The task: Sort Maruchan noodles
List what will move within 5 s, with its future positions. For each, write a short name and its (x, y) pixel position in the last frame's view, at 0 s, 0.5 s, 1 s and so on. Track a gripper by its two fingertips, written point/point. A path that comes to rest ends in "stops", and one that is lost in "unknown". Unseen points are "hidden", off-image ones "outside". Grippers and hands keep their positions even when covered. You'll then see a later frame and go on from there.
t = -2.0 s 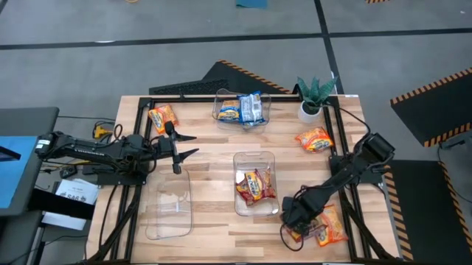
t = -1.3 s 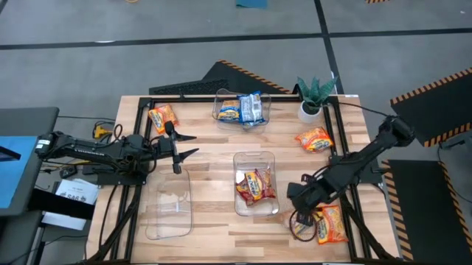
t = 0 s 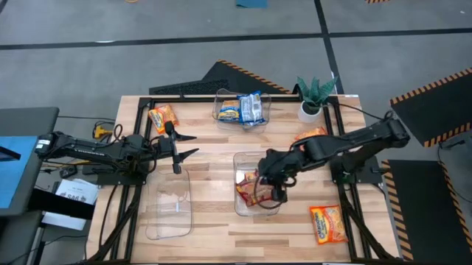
orange noodle packet: (314, 140) (314, 140) hidden (314, 140) (315, 140) (316, 140) (316, 141) hidden (229, 152) (192, 184) (181, 198)
robot's left gripper: (197, 138)/(199, 148) (197, 138)/(199, 148) (195, 135)/(198, 145) (196, 136)/(198, 145) (196, 136)/(198, 145) (196, 136)/(198, 145) (196, 136)/(198, 145) (196, 135)/(198, 145) (183, 123)/(188, 132) (179, 121)/(184, 130) (179, 122)/(185, 130)
robot's right gripper: (261, 185)/(261, 184) (259, 177)/(260, 171) (279, 148)/(283, 138) (299, 141)/(306, 135) (298, 143)/(306, 137) (301, 142)/(307, 138) (303, 144)/(303, 144) (287, 130)/(287, 130) (231, 148)/(231, 148) (192, 184)/(192, 184) (180, 188)/(180, 188)

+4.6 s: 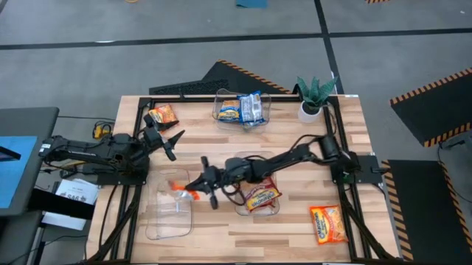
orange noodle packet: (184, 191) (180, 200) (176, 208) (173, 216) stops
robot's left gripper: (179, 121)/(184, 130) (179, 122)/(185, 130) (179, 122)/(185, 130) (180, 123)/(185, 131) (181, 125)/(186, 133) (170, 112)/(178, 116) (156, 115)/(164, 117) (155, 120)/(163, 122) (159, 123)/(165, 125) (167, 119)/(167, 119) (167, 118)/(167, 118)
robot's right gripper: (185, 188)/(185, 188) (179, 186)/(179, 186) (182, 188)/(181, 185) (189, 177)/(188, 165) (225, 145)/(229, 133) (242, 140)/(246, 129) stops

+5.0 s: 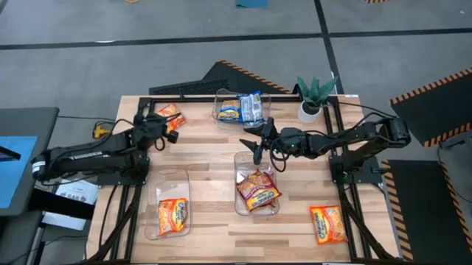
orange noodle packet: (170, 118) (170, 118) (170, 118) (171, 117) (172, 118) (172, 118) (171, 118) (174, 117) (177, 115) (193, 123) (182, 195)
robot's left gripper: (167, 118)/(167, 118) (163, 123)/(168, 125) (163, 122)/(170, 124) (163, 122)/(170, 122) (159, 118)/(167, 118) (162, 118)/(169, 118) (164, 119)/(171, 120) (166, 122)/(171, 122) (175, 118)/(175, 118) (182, 116)/(182, 116) (184, 186)/(184, 186)

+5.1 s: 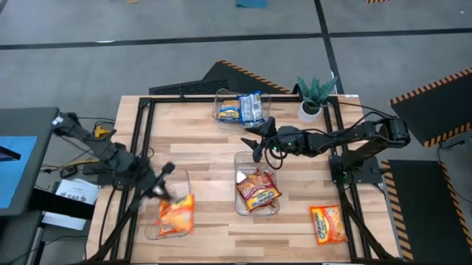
orange noodle packet: (178, 212) (172, 209) (167, 205) (167, 196) (170, 191) stops
orange noodle packet: (328, 225) (328, 225) (328, 225) (328, 225) (328, 225) (328, 225) (328, 225) (328, 225) (332, 222) (326, 217) (307, 210)
robot's left gripper: (175, 200)/(175, 200) (173, 200)/(173, 200) (164, 198)/(164, 198) (165, 191)/(164, 195) (182, 158)/(182, 168) (193, 148)/(193, 159) (193, 145)/(194, 155) stops
robot's right gripper: (241, 139)/(246, 129) (241, 138)/(246, 129) (241, 138)/(246, 129) (241, 137)/(246, 128) (242, 135)/(247, 126) (266, 142)/(270, 133) (302, 198)/(307, 190) (317, 216)/(325, 208) (314, 221)/(322, 212) (310, 218)/(310, 217) (288, 208)/(288, 208)

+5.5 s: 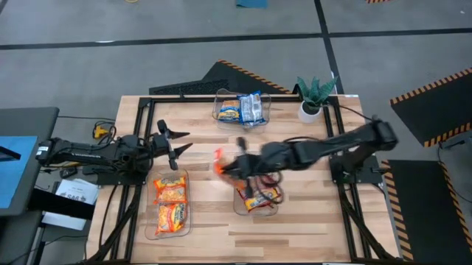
orange noodle packet: (229, 170) (204, 182) (178, 193) (166, 199) stops
robot's left gripper: (190, 134)/(193, 143) (190, 133)/(193, 143) (190, 134)/(193, 143) (187, 129)/(191, 138) (192, 139)/(194, 149) (188, 144)/(188, 154) (185, 155)/(185, 155) stops
robot's right gripper: (222, 172)/(222, 171) (183, 183)/(183, 183) (173, 191)/(172, 188) (183, 191)/(179, 180) (235, 183)/(233, 173) (258, 159)/(259, 151) (261, 155)/(262, 147) (272, 155)/(273, 148) (284, 154)/(284, 153) (289, 154)/(289, 154) (290, 157)/(290, 156)

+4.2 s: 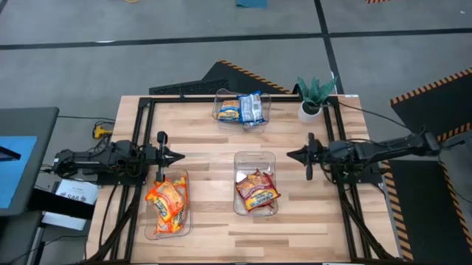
robot's right gripper: (287, 154)/(287, 154) (290, 154)/(290, 154) (289, 157)/(290, 156) (292, 155)/(292, 153) (297, 150)/(297, 148) stops

